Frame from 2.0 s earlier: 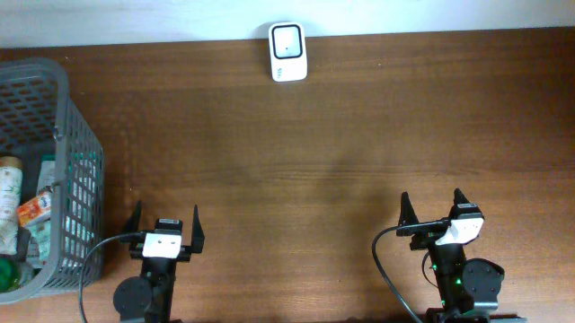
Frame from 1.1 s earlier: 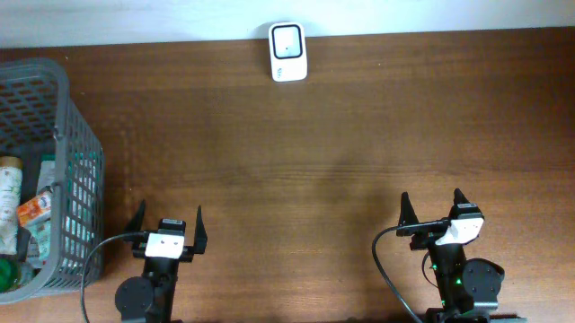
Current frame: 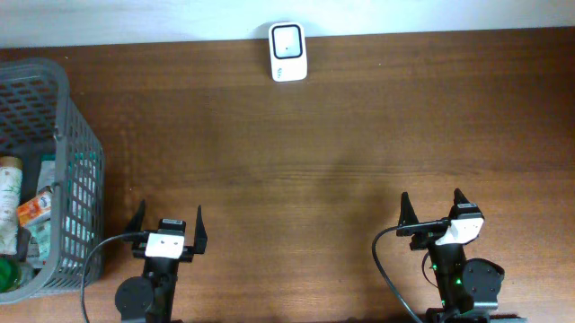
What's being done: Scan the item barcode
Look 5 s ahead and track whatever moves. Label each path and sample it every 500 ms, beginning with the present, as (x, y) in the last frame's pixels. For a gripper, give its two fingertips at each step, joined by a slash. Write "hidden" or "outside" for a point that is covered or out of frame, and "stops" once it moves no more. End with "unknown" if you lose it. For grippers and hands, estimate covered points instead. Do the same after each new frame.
small orange tissue pack: (34, 209) (34, 209) (34, 209) hidden (34, 209) (34, 209) (34, 209) (34, 209) (35, 209) (31, 185) (56, 102)
robot's left gripper: (146, 202)/(197, 208) (144, 200)/(195, 206) (124, 177)/(182, 182) (121, 113)/(176, 119) outside/(8, 127) (8, 218)/(37, 182) (26, 212)/(48, 195) (27, 207)/(47, 192) (45, 207)/(65, 194) (38, 192)/(38, 192) (39, 55)/(39, 55)

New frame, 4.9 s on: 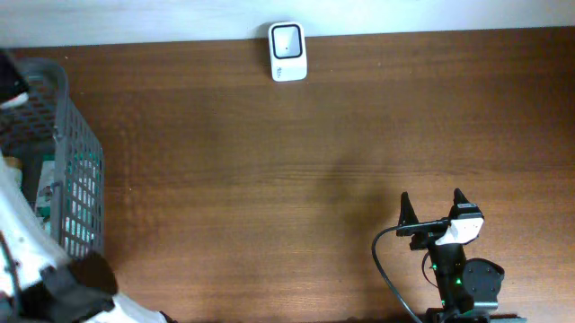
small orange tissue pack: (13, 96) (228, 124) (265, 172) stops
small teal packet: (40, 237) (40, 237) (40, 237) hidden (40, 237) hidden hidden (39, 229) hidden (39, 218) (52, 145)
robot's left gripper: (10, 79)/(10, 79) (237, 111)/(237, 111) (260, 152)/(283, 167) (32, 98)/(69, 84) (19, 203)/(40, 176) (51, 232)/(68, 207) (59, 230)/(60, 227) (16, 188)/(16, 188) (52, 232)/(70, 202) (60, 221)/(60, 221) outside

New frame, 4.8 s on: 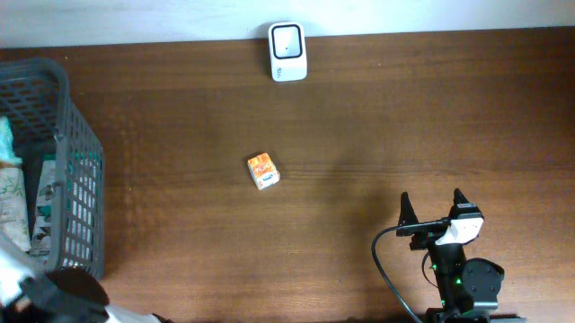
small teal packet: (4, 142) (148, 150) (291, 159) (310, 165) stops
robot's left gripper: outside (130, 68)/(130, 68) (306, 136)/(306, 136) (301, 135)/(324, 141) (63, 67)/(123, 48) outside/(11, 128) outside/(24, 153) outside/(33, 187) (0, 205)/(30, 194) outside/(28, 193) outside/(24, 196)

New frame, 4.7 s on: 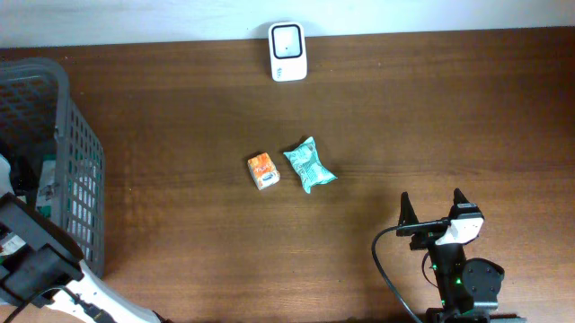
white tube with gold cap: (11, 205) hidden hidden (61, 103) (99, 116) (164, 139) (228, 162) (241, 167) stops
large green and white flat package: (47, 211) (47, 211) (47, 211) (47, 211) (47, 211) (47, 211) (47, 211) (47, 211) (47, 211) (47, 211) (57, 162)
robot's left gripper: (0, 203)/(27, 193) (7, 212)/(31, 204) (16, 192)/(17, 192) outside (103, 81)/(103, 81) (219, 154)/(219, 154) (197, 109)/(221, 108) outside (18, 198)/(50, 186) (41, 207)/(66, 197) (47, 191)/(47, 191)

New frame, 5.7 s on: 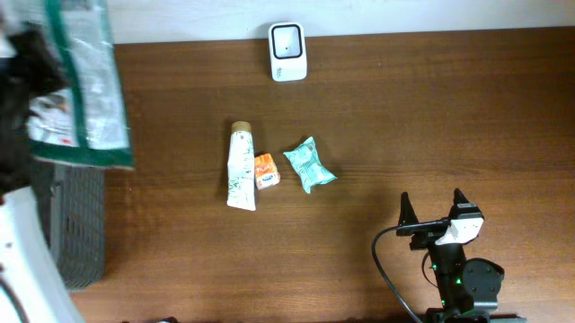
small orange tissue pack: (266, 170) (272, 173) (288, 178) (303, 181) stops
small teal packet: (310, 165) (310, 165) (312, 164) (326, 166) stops
white tube with gold cap: (241, 167) (248, 168) (268, 170) (282, 172) stops
large green and white flat package: (75, 77) (184, 140) (234, 169) (242, 169) stops
jar with green lid: hidden (10, 274) (10, 274) (10, 274) hidden (10, 274) (16, 260) (24, 242) (31, 224) (30, 222) (32, 218)
robot's left gripper: (40, 41)/(40, 41) (175, 127)/(175, 127) (231, 143)/(231, 143) (214, 147)/(243, 139) (6, 118)/(58, 89) outside outside/(1, 261) outside/(22, 247) (22, 215)/(50, 193) outside/(34, 190) (20, 234)/(51, 206)

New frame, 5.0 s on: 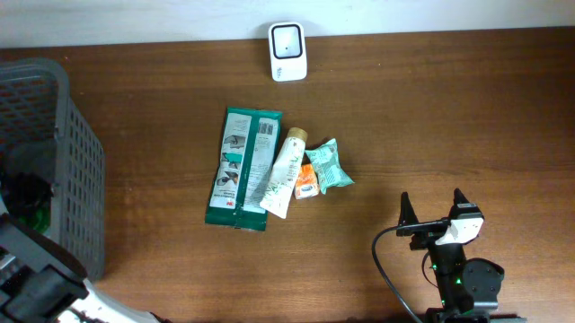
jar with green lid: (32, 218) (22, 205) (41, 61) (254, 76) (333, 111) (346, 132) (356, 149) stops
robot's left gripper: (20, 234)/(51, 206) (6, 215)/(30, 192) (1, 57)/(29, 37) (235, 47)/(268, 50) (353, 116)/(377, 127) (348, 129)/(382, 146) (263, 53)/(309, 71) (197, 54)/(243, 66) (176, 57)/(224, 69) (125, 59)/(174, 66) (125, 59)/(174, 66)

